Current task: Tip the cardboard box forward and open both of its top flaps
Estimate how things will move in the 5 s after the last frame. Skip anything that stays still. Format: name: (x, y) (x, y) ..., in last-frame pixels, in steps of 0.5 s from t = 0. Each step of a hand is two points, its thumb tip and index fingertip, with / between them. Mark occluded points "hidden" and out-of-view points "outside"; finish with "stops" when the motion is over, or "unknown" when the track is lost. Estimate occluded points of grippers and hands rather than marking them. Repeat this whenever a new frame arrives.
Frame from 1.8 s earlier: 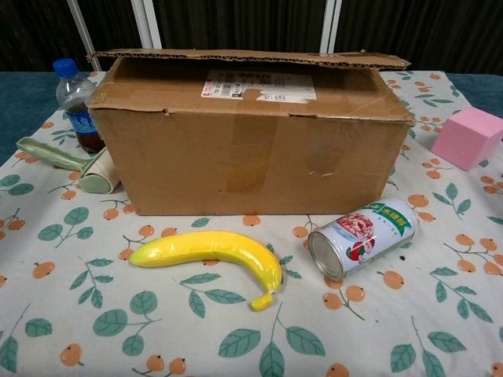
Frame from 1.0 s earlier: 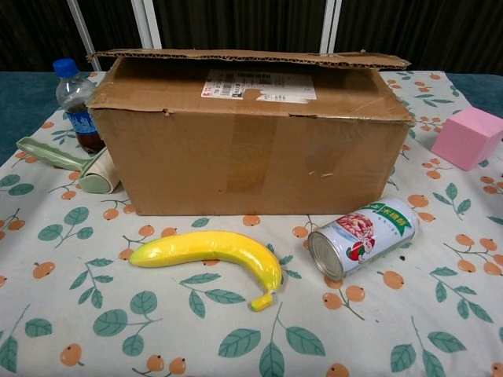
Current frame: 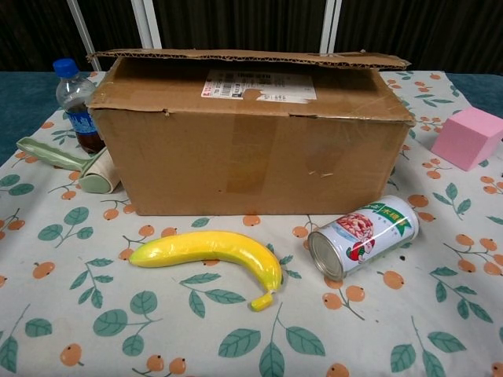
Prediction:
brown cardboard box: (251, 132) (251, 132) (251, 129) (251, 118) (251, 112) (251, 122) (251, 132) stops
right robot hand: outside (424, 75)/(407, 81) (377, 51)/(362, 64) outside outside outside outside outside outside outside outside

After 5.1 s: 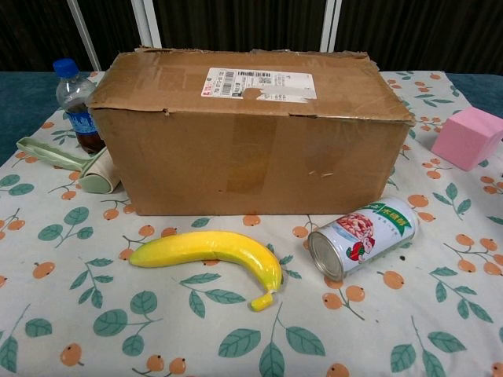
brown cardboard box: (251, 132) (251, 132) (251, 132) (251, 129) (251, 117) (251, 108) (253, 112) (250, 143) (249, 163) stops
left robot hand: outside (139, 9)/(163, 6) (155, 44)/(171, 50) (163, 45)/(175, 50) (167, 22)/(178, 28) outside outside outside (182, 48)/(217, 55) outside outside

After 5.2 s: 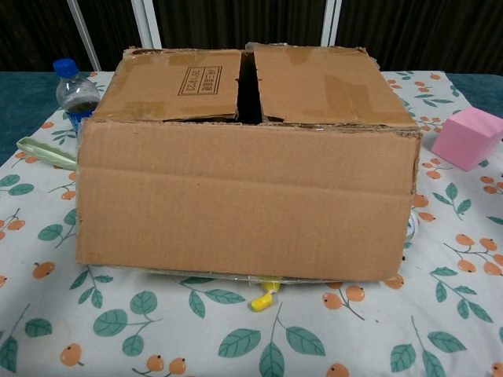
brown cardboard box: (249, 163) (249, 163) (249, 163) (249, 163) (249, 163) (249, 163) (254, 165) (259, 165) (260, 162) (261, 159) (264, 151)
right robot hand: outside outside outside (277, 23)/(250, 40) (264, 65)/(236, 84) (271, 78)/(242, 95) (287, 82)/(258, 95) (298, 70)/(270, 83) (305, 44)/(281, 61) (323, 22)/(299, 40) (353, 5)/(332, 16)

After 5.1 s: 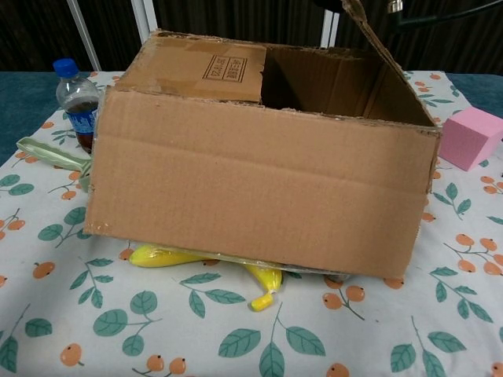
brown cardboard box: (264, 149) (266, 148) (264, 151) (264, 152) (265, 151) (270, 151) (275, 151) (273, 158) stops

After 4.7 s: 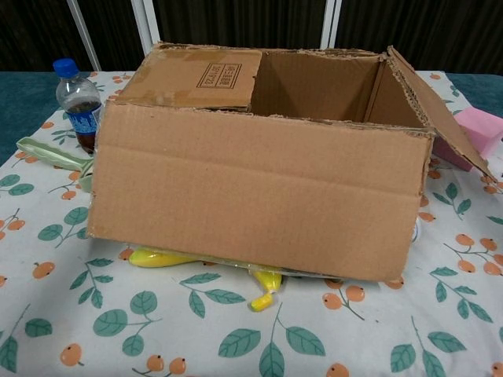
brown cardboard box: (271, 161) (271, 161) (271, 161) (271, 161) (271, 161) (269, 161) (262, 159) (259, 157) (257, 155) (255, 154) (247, 154)
left robot hand: outside outside outside (228, 58)/(268, 69) (245, 84)/(260, 93) (241, 80)/(250, 85) (228, 50)/(238, 57) (210, 9)/(223, 12) outside outside outside

